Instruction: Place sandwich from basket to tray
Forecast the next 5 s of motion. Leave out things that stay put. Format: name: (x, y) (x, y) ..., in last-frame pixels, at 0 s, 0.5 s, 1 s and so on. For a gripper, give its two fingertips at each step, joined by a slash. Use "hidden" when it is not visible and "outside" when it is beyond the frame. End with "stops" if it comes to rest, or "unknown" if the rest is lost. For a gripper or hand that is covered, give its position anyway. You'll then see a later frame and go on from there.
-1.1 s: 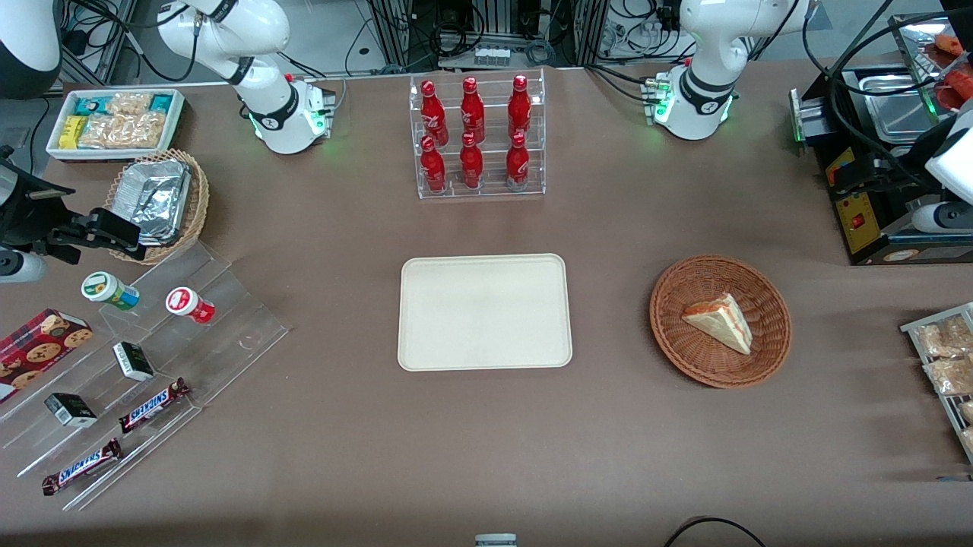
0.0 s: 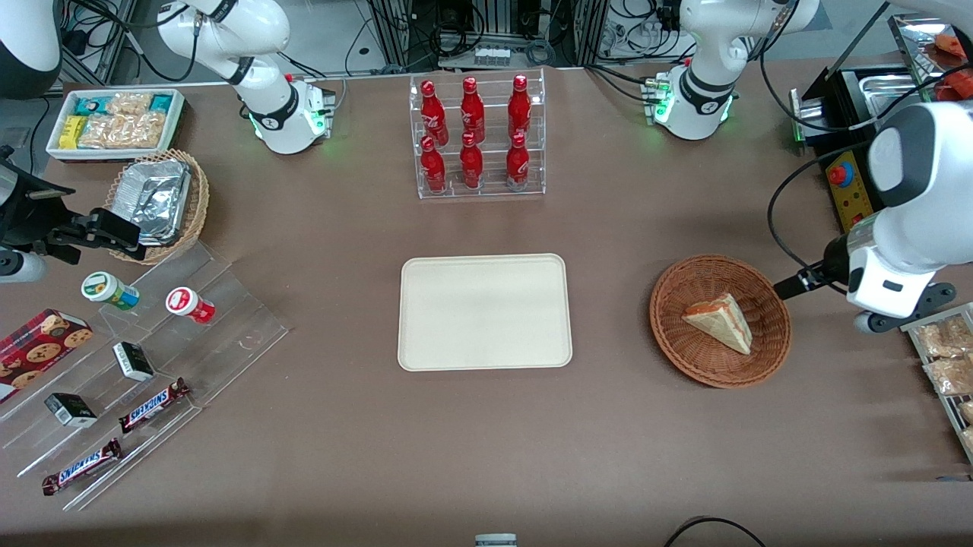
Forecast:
triangular sandwich: (721, 321) (721, 321) (721, 321) (721, 321) (721, 321) (721, 321) (721, 321) (721, 321) (730, 321) (739, 313) (710, 300)
gripper: (779, 292)/(824, 269) (751, 318)/(776, 284) (742, 323)/(761, 289) (722, 326)/(741, 292) (719, 322)/(737, 288) (714, 321)/(733, 288) (714, 320)/(731, 289) (718, 312)/(724, 301) (728, 308)/(731, 303) (738, 298)/(742, 293) (740, 273)/(746, 268)

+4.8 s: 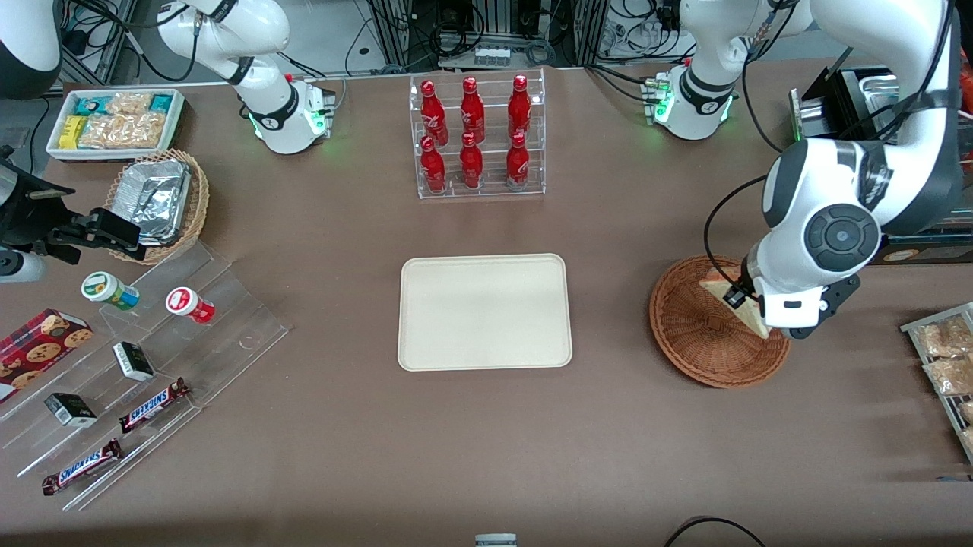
triangular sandwich: (739, 305) (672, 293) (606, 281) (550, 278) (514, 291) (488, 301) (486, 301) (486, 303) (486, 309) (486, 305) (485, 301)
gripper: (740, 286)/(745, 281) (706, 257)/(713, 252) (608, 235)/(616, 232) (530, 237)/(538, 236) (501, 259)/(508, 259) (488, 265)/(495, 265) (485, 265)/(491, 265) (485, 271)/(491, 270) (485, 279)/(491, 278) (474, 283)/(503, 279) (535, 277)/(584, 260)

